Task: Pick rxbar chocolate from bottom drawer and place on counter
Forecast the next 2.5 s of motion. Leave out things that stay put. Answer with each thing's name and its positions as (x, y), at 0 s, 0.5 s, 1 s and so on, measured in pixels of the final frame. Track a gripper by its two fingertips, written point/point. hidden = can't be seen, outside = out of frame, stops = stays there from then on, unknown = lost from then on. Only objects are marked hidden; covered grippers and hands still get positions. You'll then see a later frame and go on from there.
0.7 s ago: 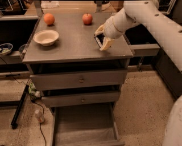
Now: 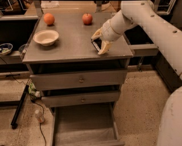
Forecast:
black rxbar chocolate bar: (98, 45) (97, 47) (96, 48) (95, 48) (95, 47) (94, 48)
robot gripper: (92, 39)/(99, 54) (90, 41)/(98, 56) (89, 42)/(96, 57) (89, 42)/(96, 57) (88, 41)/(96, 56) (88, 35)/(99, 59)

